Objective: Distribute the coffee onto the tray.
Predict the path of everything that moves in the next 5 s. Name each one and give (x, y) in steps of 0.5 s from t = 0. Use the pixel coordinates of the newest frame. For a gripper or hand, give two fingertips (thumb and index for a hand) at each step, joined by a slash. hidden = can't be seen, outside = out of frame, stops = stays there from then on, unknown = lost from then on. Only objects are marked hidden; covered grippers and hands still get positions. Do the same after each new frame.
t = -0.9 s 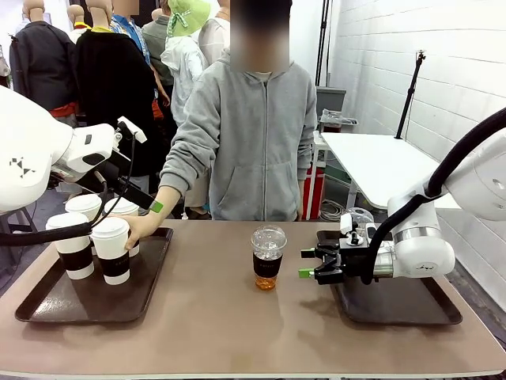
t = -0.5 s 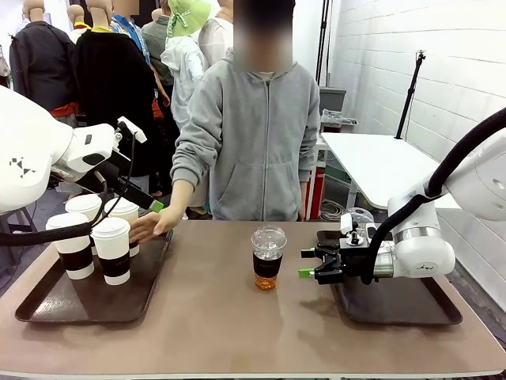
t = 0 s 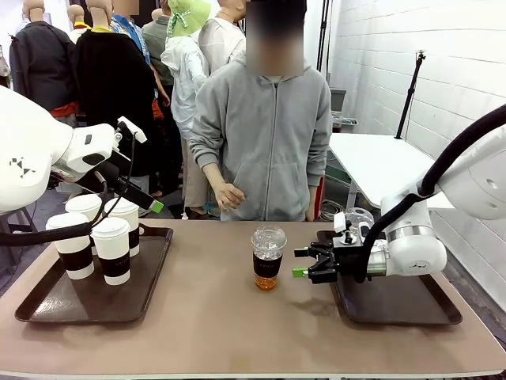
clear lidded cup of iced coffee: (267, 257) (267, 257) (267, 257) (266, 257) (265, 257) (264, 256) (262, 256) (276, 253) (295, 249) (336, 259) (364, 269)
hand on the left: (244, 198)/(239, 206) (227, 213)/(220, 219) outside outside outside outside outside outside outside outside outside
robot's right gripper: (294, 254)/(292, 272) (283, 253)/(281, 270) (278, 253)/(277, 270) (273, 252)/(271, 269) (265, 252)/(263, 268) (260, 250)/(259, 266) (257, 252)/(255, 263) (258, 247)/(257, 258) (284, 246)/(288, 257) (322, 255)/(332, 269) (353, 266)/(363, 282)

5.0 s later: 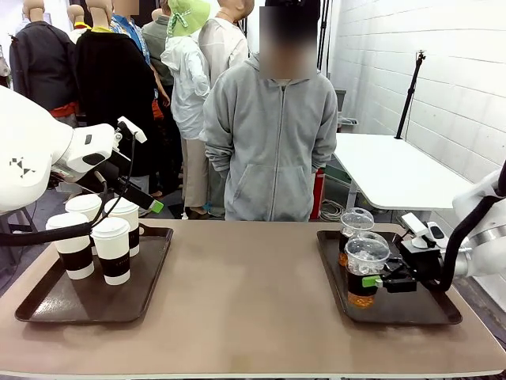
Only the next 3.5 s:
robot's right gripper: (353, 266)/(363, 282) (360, 265)/(368, 279) (359, 263)/(364, 277) (358, 266)/(363, 280) (360, 264)/(368, 282) (374, 265)/(381, 282) (390, 269)/(396, 285) (390, 268)/(397, 285)

